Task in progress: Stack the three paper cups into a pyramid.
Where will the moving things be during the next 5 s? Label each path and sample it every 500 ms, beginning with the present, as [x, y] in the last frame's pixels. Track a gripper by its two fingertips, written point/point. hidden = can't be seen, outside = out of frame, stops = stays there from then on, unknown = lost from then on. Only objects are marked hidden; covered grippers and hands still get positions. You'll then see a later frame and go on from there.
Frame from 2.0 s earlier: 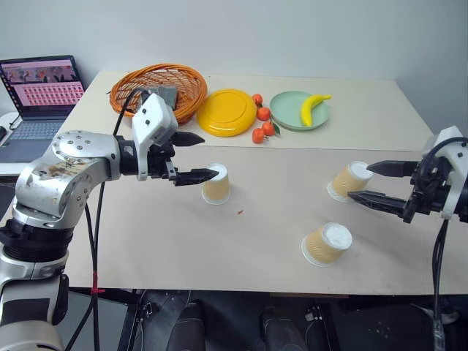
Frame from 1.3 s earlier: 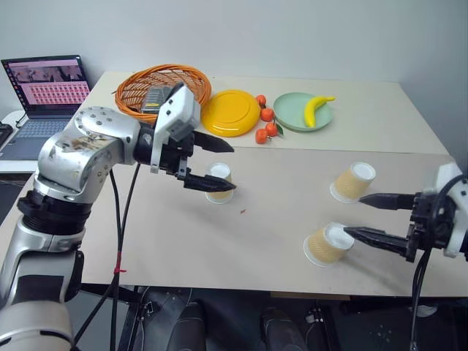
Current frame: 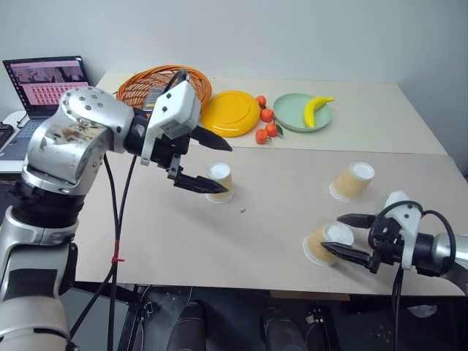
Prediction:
tan paper cup: [328, 245] [327, 231] [312, 205] [264, 200] stops
tan paper cup: [350, 181] [350, 181] [350, 181] [350, 181] [350, 181] [350, 181] [346, 179] [342, 177] [336, 178] [318, 190] [301, 197]
left gripper: [233, 149]/[229, 190] [219, 146]/[216, 186] [203, 144]/[206, 184] [180, 161]/[192, 199] [174, 166]/[190, 203] [187, 161]/[200, 197] [187, 160]/[200, 196] [188, 159]/[199, 194] stops
right gripper: [336, 219]/[320, 243] [337, 211]/[320, 234] [324, 182]/[308, 208] [268, 178]/[262, 204] [262, 179]/[257, 210] [336, 127]/[325, 155] [341, 137]/[327, 160] [345, 147]/[328, 166] [344, 156]/[326, 173] [322, 167]/[310, 187] [304, 174]/[294, 195]

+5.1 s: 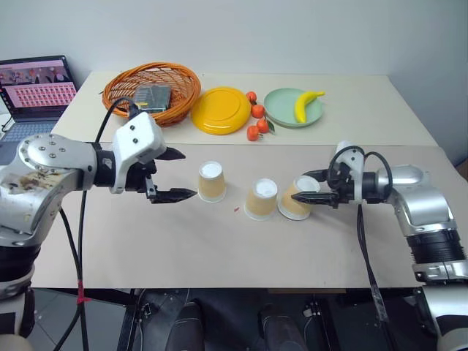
tan paper cup: [216, 183] [216, 183] [216, 183] [216, 183] [216, 183] [216, 183] [216, 182] [220, 178] [222, 175] [224, 171] [244, 163]
left gripper: [186, 156]/[197, 192] [188, 165]/[198, 200] [189, 160]/[200, 196] [190, 155]/[201, 192] [189, 156]/[203, 190] [183, 162]/[203, 189] [187, 165]/[211, 186] [204, 155]/[226, 174] [211, 150]/[232, 169] [219, 146]/[238, 164] [245, 134]/[262, 155]
right gripper: [301, 175]/[291, 196] [292, 177]/[282, 198] [289, 179]/[280, 202] [293, 160]/[283, 185] [307, 128]/[297, 155] [309, 126]/[304, 155] [313, 124]/[311, 155] [325, 118]/[320, 151] [333, 121]/[326, 153] [340, 125]/[332, 155] [349, 133]/[338, 161]

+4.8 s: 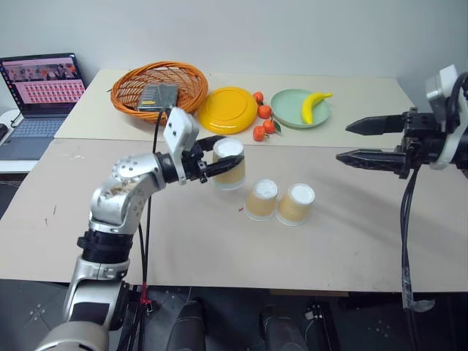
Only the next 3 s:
tan paper cup: [228, 164] [268, 161] [293, 161] [289, 170] [287, 174] [289, 177] [290, 178]
left gripper: [226, 137]/[244, 156] [273, 130]/[290, 154] [301, 128]/[316, 154] [296, 140]/[311, 165] [295, 145]/[309, 169] [297, 146]/[313, 173] [308, 130]/[327, 159]
right gripper: [345, 129]/[336, 156] [354, 140]/[342, 167] [362, 149]/[347, 175] [366, 149]/[350, 175] [368, 151]/[351, 177] [371, 149]/[353, 175] [373, 148]/[355, 174]

